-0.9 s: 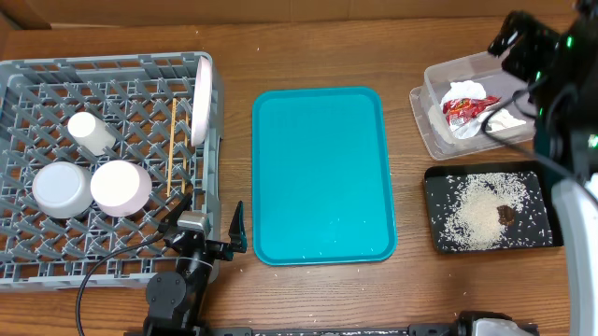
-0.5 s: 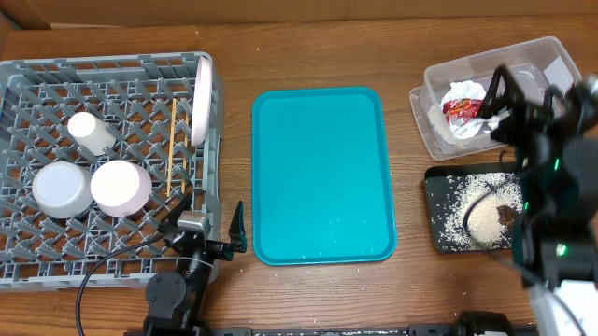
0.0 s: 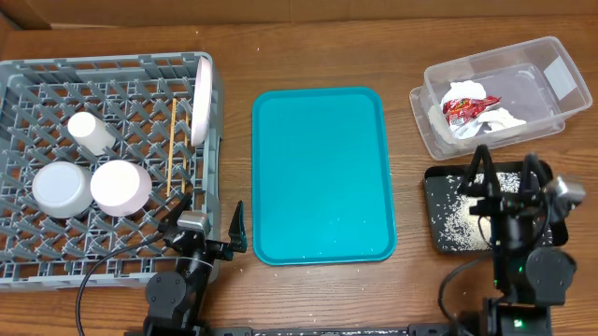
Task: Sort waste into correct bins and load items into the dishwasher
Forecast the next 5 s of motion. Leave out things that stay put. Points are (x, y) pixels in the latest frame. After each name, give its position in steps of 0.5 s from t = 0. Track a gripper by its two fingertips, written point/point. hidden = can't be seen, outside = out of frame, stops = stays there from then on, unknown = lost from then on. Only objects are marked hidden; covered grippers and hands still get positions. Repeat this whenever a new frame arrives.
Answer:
robot's right gripper: (482, 146)/(528, 155) (474, 167)/(521, 173) (460, 177)/(514, 175) (451, 181)/(503, 180) (442, 188)/(495, 186) (438, 190)/(492, 184) stops

